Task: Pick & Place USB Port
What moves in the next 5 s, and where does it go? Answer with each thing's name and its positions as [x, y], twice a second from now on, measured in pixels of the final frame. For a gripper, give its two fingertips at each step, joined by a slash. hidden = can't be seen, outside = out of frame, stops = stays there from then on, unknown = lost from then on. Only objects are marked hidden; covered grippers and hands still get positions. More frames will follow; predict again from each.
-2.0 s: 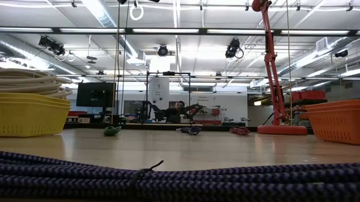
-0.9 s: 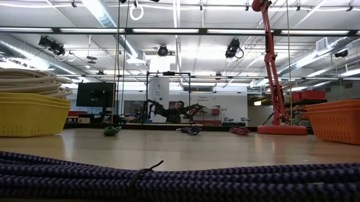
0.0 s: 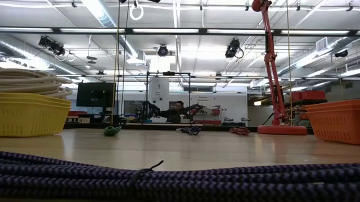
loosely coiled white cable: hidden [344, 93] [299, 1] hidden hidden hidden hidden hidden hidden hidden hidden
robot's right gripper: outside [345, 98]/[344, 97] outside outside outside outside outside outside outside outside outside

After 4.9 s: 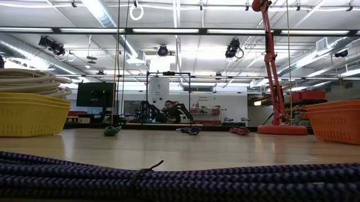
loosely coiled white cable: hidden hidden [157, 6] [123, 26] [92, 39] [84, 36] [80, 32] [76, 28] [66, 39] [59, 39] [49, 34]
robot's left gripper: outside outside outside [118, 15]/[118, 15] [84, 23]/[85, 22] [74, 22]/[74, 21] [67, 18]/[67, 17] [65, 3]/[64, 3] [47, 30]/[47, 30] [58, 22]/[58, 22] [36, 6]/[35, 5]
robot's right gripper: outside outside outside outside outside [260, 15]/[267, 13] [259, 19]/[266, 17] [259, 20]/[266, 19] [259, 21]/[266, 20] [259, 22]/[266, 21] [259, 42]/[266, 40]

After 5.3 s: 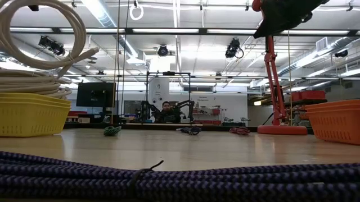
loosely coiled white cable: [43, 34] [55, 36] [60, 41] [53, 48] [48, 52] [47, 53] [47, 55] [44, 55] [40, 58] [38, 65] [36, 73]
tightly coiled white USB cable: [20, 80] [20, 80] [20, 80] [18, 81] [14, 81] [11, 82] [7, 83] [1, 97] [1, 133] stops
robot's left gripper: [35, 9]/[34, 8] [50, 16]/[50, 15] [59, 12]/[58, 11] [37, 36]/[36, 35] [35, 36]/[34, 36] [29, 42]/[28, 41] [28, 42]/[26, 40] [22, 41]/[21, 39] [5, 42]/[4, 40] outside [1, 32]/[0, 23]

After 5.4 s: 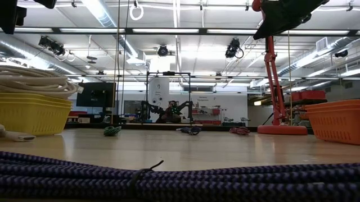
tightly coiled white USB cable: [1, 133] [1, 133] [1, 133] [1, 133] [1, 133] [2, 132] [6, 132] [20, 110] [42, 55] [58, 19] [59, 47]
robot's left gripper: [8, 32]/[7, 23] outside outside outside outside outside outside outside outside outside [54, 36]/[53, 35]

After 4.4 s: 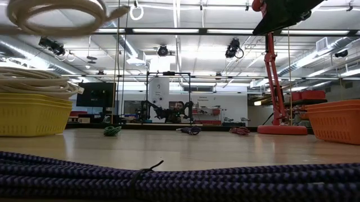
tightly coiled white USB cable: [57, 14] [59, 41] [34, 51] [28, 66] [28, 67] [29, 70] stops
robot's left gripper: outside [62, 33]/[62, 33] [26, 39]/[26, 39] [15, 59]/[14, 59] [19, 60]/[19, 60] [16, 70]/[16, 70] [23, 63]/[23, 63] [24, 62]/[24, 63] [43, 42]/[43, 41] [115, 27]/[117, 24] [146, 9]/[149, 4]
robot's right gripper: [254, 34]/[261, 33] [255, 35]/[261, 34] [255, 36]/[261, 35] [254, 35]/[261, 34] [254, 35]/[261, 34] [254, 35]/[261, 34] [254, 35]/[261, 34] [254, 36]/[261, 35] [254, 36]/[261, 35] [249, 48]/[255, 47] [229, 79]/[235, 80]

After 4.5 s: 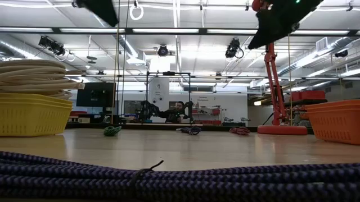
robot's left gripper: [115, 27]/[117, 24] [146, 9]/[149, 4] [148, 40]/[151, 39] [126, 93]/[123, 95] [126, 96]/[119, 95] [119, 116]/[111, 117] [123, 129]/[113, 129] [123, 137]/[114, 137] [116, 129]/[107, 129] [118, 123]/[111, 123] [106, 117]/[108, 119]
robot's right gripper: [249, 48]/[255, 47] [229, 79]/[235, 80] [223, 87]/[228, 90] [217, 73]/[220, 78] [213, 64]/[216, 70] [212, 58]/[214, 64] [212, 53]/[214, 60] [212, 52]/[213, 59] [212, 53]/[213, 59] [212, 53]/[214, 59] [214, 57]/[215, 62]

